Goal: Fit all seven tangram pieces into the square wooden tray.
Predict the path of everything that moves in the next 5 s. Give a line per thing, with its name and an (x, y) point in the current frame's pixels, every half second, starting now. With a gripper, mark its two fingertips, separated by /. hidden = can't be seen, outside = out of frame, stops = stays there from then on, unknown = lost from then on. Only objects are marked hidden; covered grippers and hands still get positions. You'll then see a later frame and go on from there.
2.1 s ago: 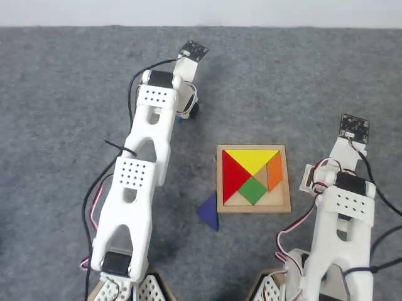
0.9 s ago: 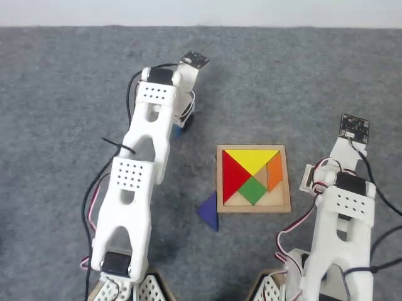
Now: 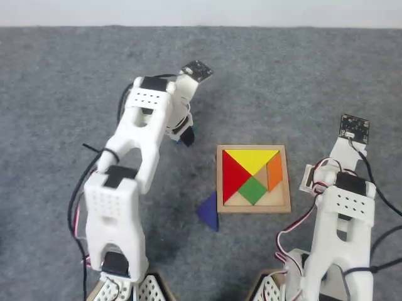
small light blue triangle: (182, 133) (182, 133) (182, 133) (181, 133) (180, 134) (180, 134) hidden (180, 131) (180, 131) (182, 137) (185, 144)
left gripper: (173, 130)/(189, 146) (175, 125)/(193, 139) (175, 125)/(192, 140) (175, 127)/(190, 142) (175, 128)/(188, 143) (175, 129)/(185, 140) (173, 137)/(180, 147) (173, 130)/(183, 141) (174, 126)/(184, 137) (169, 135)/(179, 147) (164, 143)/(174, 156)

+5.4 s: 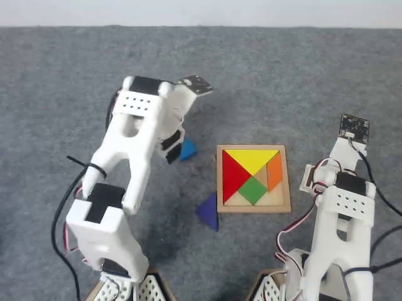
small light blue triangle: (187, 149) (187, 149) (185, 151) (181, 151) (178, 150) hidden hidden hidden hidden (236, 196) (232, 191)
left gripper: (160, 150)/(170, 164) (174, 146)/(188, 162) (181, 145)/(195, 161) (177, 146)/(188, 157) (184, 153)/(192, 164) (206, 173)/(210, 185) (227, 192)/(228, 207) (234, 197)/(234, 212) (237, 196)/(237, 210) (237, 190)/(237, 202) (233, 184)/(234, 194)
right gripper: (322, 191)/(333, 194) (322, 191)/(333, 194) (322, 191)/(333, 194) (322, 191)/(333, 194) (330, 196)/(341, 199) (352, 208)/(362, 214) (374, 221)/(383, 228) stops

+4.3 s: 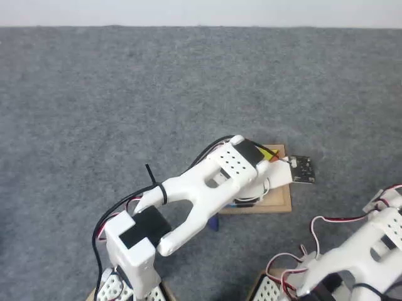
small light blue triangle: (239, 200) (232, 191) (236, 196) stops
dark blue triangle: (210, 211) (210, 211) (210, 211) (210, 211) (210, 211) (207, 213) (193, 217) (182, 213) (180, 211) (183, 205) (188, 197)
left gripper: (240, 194)/(240, 206) (233, 184)/(234, 195) (237, 189)/(238, 200) (237, 189)/(238, 201) (224, 187)/(228, 199) (206, 207)/(218, 222) (192, 207)/(204, 221) (170, 181)/(182, 195) (161, 195)/(171, 211) (165, 214)/(173, 230) (168, 202)/(177, 217)

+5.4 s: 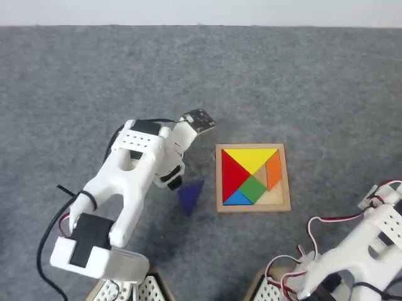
dark blue triangle: (190, 196) (190, 196) hidden (191, 197) (191, 197) (195, 194) (201, 184) (213, 177) (242, 183) (264, 191) (258, 201)
left gripper: (162, 176)/(173, 189) (173, 187)/(187, 201) (179, 194)/(196, 210) (181, 196)/(197, 213) (182, 196)/(195, 211) (185, 193)/(197, 206) (189, 183)/(201, 197) (199, 177)/(211, 191) (231, 183)/(242, 197) (255, 187)/(267, 201) (244, 175)/(259, 188)
right gripper: (374, 218)/(383, 226) (371, 216)/(380, 223) (371, 216)/(380, 223) (371, 216)/(380, 223) (371, 216)/(380, 223) (371, 216)/(379, 223) (371, 216)/(379, 223) (371, 216)/(379, 223) (371, 216)/(379, 223) (371, 216)/(379, 223) (364, 212)/(373, 219)

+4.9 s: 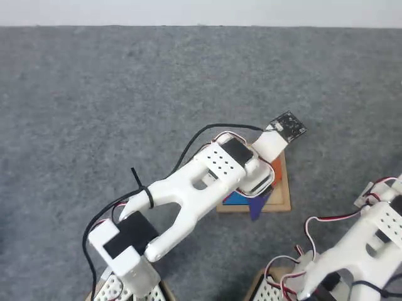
dark blue triangle: (258, 201) (258, 201) hidden hidden hidden (282, 210) (285, 209) (288, 208) hidden (304, 209) hidden
left gripper: (252, 180)/(266, 194) (210, 154)/(231, 164) (161, 148)/(185, 152) (132, 144)/(157, 144) (133, 144)/(158, 144) (133, 144)/(158, 144) (133, 144)/(158, 144) (133, 144)/(158, 144) (133, 144)/(158, 144) (136, 146)/(161, 146) (138, 147)/(163, 147)
right gripper: (371, 216)/(379, 223) (337, 198)/(348, 201) (279, 206)/(288, 202) (246, 212)/(255, 205) (256, 211)/(265, 205) (274, 203)/(284, 199) (287, 201)/(298, 197) (291, 204)/(302, 201) (302, 210)/(313, 207) (312, 212)/(323, 208) (298, 217)/(308, 212)

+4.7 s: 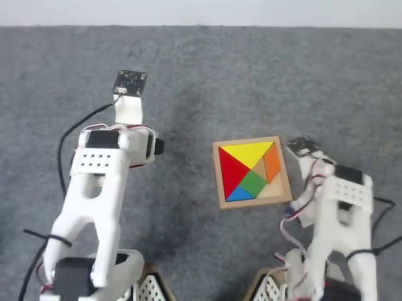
dark blue triangle: (304, 209) hidden hidden (313, 198) (314, 199) (313, 201) (323, 206) (325, 212) hidden hidden (334, 216)
right gripper: (309, 213)/(320, 208) (291, 221)/(301, 214) (315, 209)/(326, 205) (329, 199)/(340, 198) (308, 194)/(319, 190) (297, 195)/(308, 191) (328, 198)/(339, 196) (334, 200)/(346, 198) (317, 215)/(334, 205) (318, 217)/(335, 205) (330, 214)/(344, 209)

